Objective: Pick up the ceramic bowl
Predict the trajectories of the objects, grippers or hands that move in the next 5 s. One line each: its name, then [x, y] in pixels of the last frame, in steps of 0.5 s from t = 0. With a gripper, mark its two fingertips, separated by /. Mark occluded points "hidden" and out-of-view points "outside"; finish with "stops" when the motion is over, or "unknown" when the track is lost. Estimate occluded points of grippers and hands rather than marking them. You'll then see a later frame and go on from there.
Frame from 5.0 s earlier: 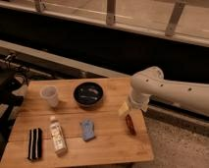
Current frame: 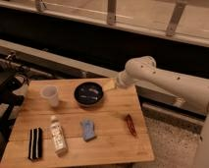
robot's right gripper: [105, 90]/[124, 87] [101, 90]/[119, 87] [103, 91]/[120, 87] [98, 91]/[116, 87] [97, 92]/[115, 87] [97, 93]/[114, 87] [93, 92]/[110, 87] [95, 93]/[112, 87] [93, 97]/[110, 92] [94, 97]/[109, 93] [99, 97]/[105, 96]

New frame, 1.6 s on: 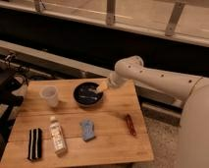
robot's right gripper: [99, 91]/[117, 87] [95, 91]/[113, 87] [97, 93]/[114, 87] [94, 93]/[111, 87] [94, 93]/[111, 88] [93, 97]/[110, 93] [95, 97]/[108, 94] [100, 97]/[104, 96] [101, 92]/[105, 91] [101, 89]/[106, 88] [101, 87]/[106, 85]

